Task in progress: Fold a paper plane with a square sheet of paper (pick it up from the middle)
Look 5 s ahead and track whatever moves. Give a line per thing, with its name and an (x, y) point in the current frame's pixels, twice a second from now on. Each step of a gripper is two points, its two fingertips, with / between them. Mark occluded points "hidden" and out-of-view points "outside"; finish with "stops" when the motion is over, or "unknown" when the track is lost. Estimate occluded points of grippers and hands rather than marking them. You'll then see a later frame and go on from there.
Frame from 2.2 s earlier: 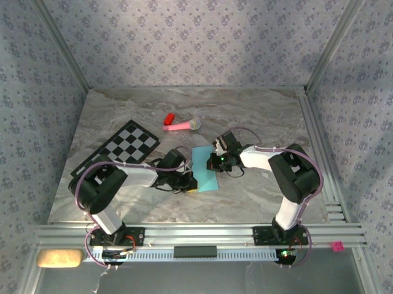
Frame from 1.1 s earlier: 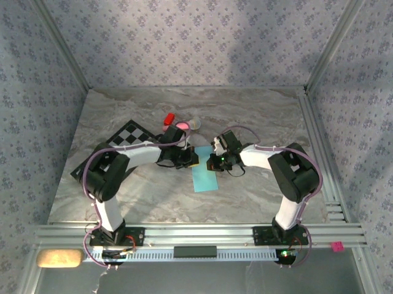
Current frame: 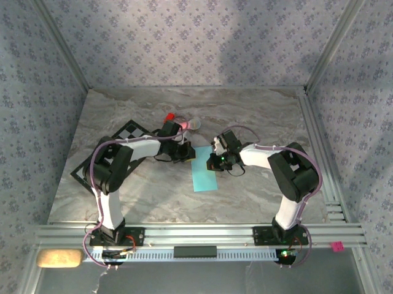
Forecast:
robot's left gripper: (195, 158)/(196, 158) (194, 160)/(194, 160) (195, 155)/(195, 154) (191, 154)/(192, 154) (190, 152)/(191, 152) (188, 147)/(188, 147) (195, 146)/(195, 146) (194, 155)/(194, 155) (194, 154)/(194, 154) (190, 147)/(190, 147) (199, 152)/(199, 152)

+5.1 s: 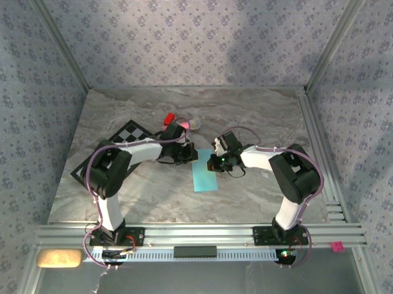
robot's left gripper: (198, 159)/(198, 159) (196, 165)/(196, 165) (196, 167)/(198, 166) (195, 175)/(196, 174) (200, 177)/(202, 177) (199, 191)/(200, 191) (189, 180)/(192, 180) (196, 156)/(198, 155) (196, 163)/(198, 162) stops
robot's right gripper: (209, 169)/(210, 169) (209, 169)/(209, 170) (209, 169)/(209, 169) (209, 170)/(209, 170) (209, 170)/(209, 170) (209, 170)/(209, 170) (208, 174)/(208, 174) (218, 174)/(221, 174) (214, 183)/(220, 185) (212, 186)/(219, 188) (210, 184)/(215, 187)

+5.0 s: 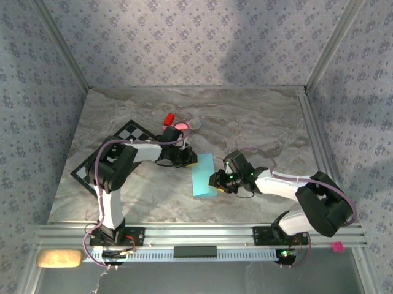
robot's left gripper: (196, 163)/(198, 163) (197, 163)/(198, 162) (197, 161)/(201, 159) (191, 150)/(198, 149) (196, 166)/(202, 169) (203, 181)/(210, 190) (208, 182)/(215, 192) (211, 183)/(214, 189) (211, 186)/(211, 186) (208, 178)/(208, 179) (209, 179)/(209, 179)
robot's right gripper: (210, 184)/(215, 187) (208, 175)/(213, 179) (209, 175)/(212, 177) (211, 174)/(212, 175) (211, 173)/(212, 174) (212, 172)/(212, 173) (211, 172)/(212, 172) (212, 171)/(212, 172) (212, 171)/(213, 173) (222, 164)/(228, 169) (227, 173)/(229, 174)

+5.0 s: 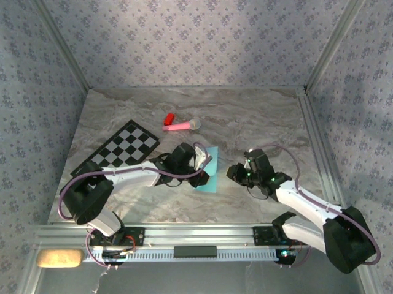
robot's left gripper: (209, 179)/(209, 179) (205, 180)/(205, 180) (204, 180)/(204, 181) (204, 180)/(204, 180) (205, 180)/(206, 180) (206, 179)/(206, 180) (203, 177)/(203, 177) (201, 174)/(201, 174) stops
robot's right gripper: (227, 173)/(230, 174) (221, 184)/(221, 184) (215, 186)/(215, 186) (210, 187)/(210, 188) (216, 186)/(216, 186) (211, 184)/(211, 185) stops

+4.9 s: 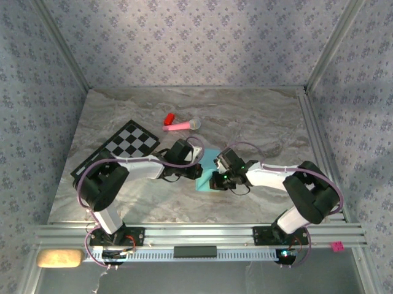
robot's right gripper: (211, 187)/(212, 187) (212, 187)/(213, 187) (213, 187)/(213, 187) (212, 187)/(213, 187) (215, 180)/(217, 181) (214, 182)/(215, 182) stops

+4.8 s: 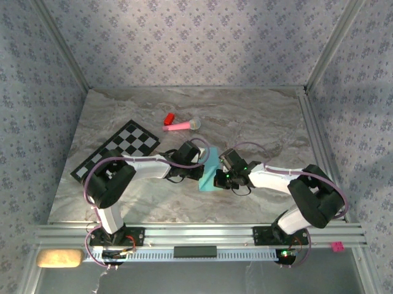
robot's right gripper: (216, 184)/(216, 184) (216, 184)/(216, 184) (216, 184)/(216, 184) (215, 184)/(215, 184) (215, 184)/(215, 184) (214, 176)/(214, 176) (205, 173)/(205, 173) (205, 175)/(205, 175) (207, 173)/(207, 173) (211, 171)/(211, 171) (211, 164)/(211, 164)

